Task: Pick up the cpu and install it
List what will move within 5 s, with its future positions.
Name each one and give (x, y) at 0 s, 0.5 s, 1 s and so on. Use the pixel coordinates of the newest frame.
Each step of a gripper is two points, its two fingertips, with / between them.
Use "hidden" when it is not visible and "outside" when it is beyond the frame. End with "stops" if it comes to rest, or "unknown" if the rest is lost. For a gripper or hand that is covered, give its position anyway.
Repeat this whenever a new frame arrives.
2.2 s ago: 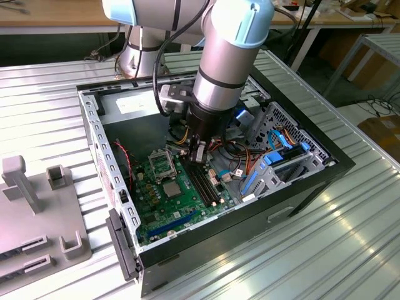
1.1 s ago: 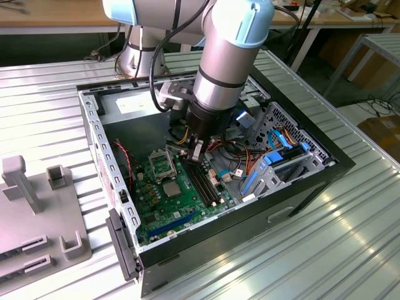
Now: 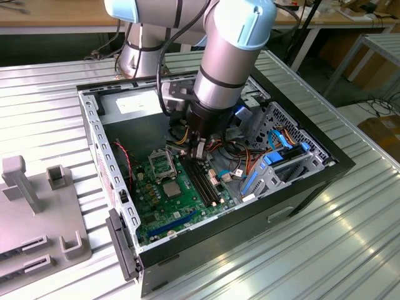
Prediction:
gripper: (189, 161)/(189, 162) (188, 159)/(188, 160) (188, 159)/(188, 159) (188, 159)/(188, 159) (188, 158)/(188, 159) (187, 157)/(187, 157) (185, 152)/(185, 152) stops

